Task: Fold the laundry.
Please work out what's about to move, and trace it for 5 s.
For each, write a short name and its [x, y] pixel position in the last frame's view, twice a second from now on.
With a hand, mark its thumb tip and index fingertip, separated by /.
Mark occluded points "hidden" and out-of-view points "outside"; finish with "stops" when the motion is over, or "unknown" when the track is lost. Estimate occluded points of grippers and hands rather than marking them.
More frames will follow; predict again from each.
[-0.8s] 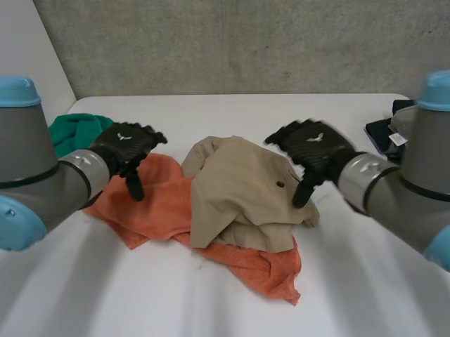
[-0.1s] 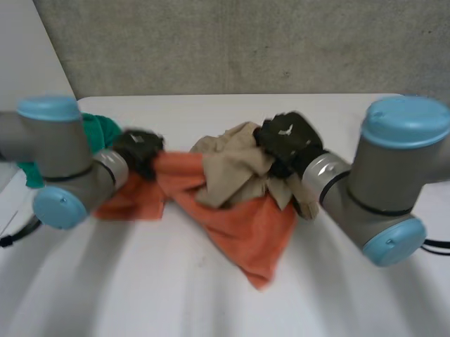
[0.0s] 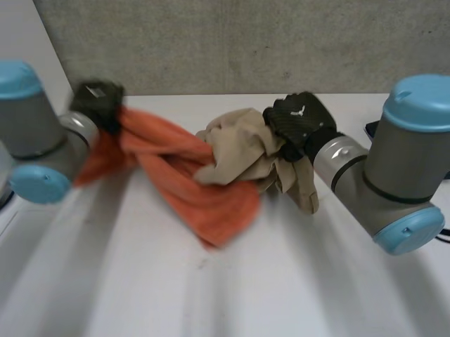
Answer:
orange towel: [167, 172] [55, 140] [51, 140] stops
khaki shorts: [259, 154] [239, 190] [247, 194] [235, 173] [224, 151] [216, 136] [224, 152] [232, 167] [236, 165] [238, 109] [238, 126]
left robot hand: [115, 131]/[122, 105] [46, 121]/[37, 60] [139, 170]/[156, 100] [131, 120]/[142, 68] [123, 70]/[128, 35] [119, 47]/[121, 25] [133, 136]/[141, 106] [146, 224]/[161, 188] [158, 210]/[169, 186] [125, 76]/[131, 52] [129, 51]/[136, 36]
right robot hand: [286, 156]/[266, 119] [269, 197]/[244, 164] [297, 194]/[262, 128] [304, 142]/[278, 88] [312, 89]/[294, 48] [318, 62]/[305, 30] [319, 140]/[299, 104] [319, 218]/[292, 178] [309, 202]/[288, 174] [356, 78]/[343, 62] [332, 77]/[319, 54]

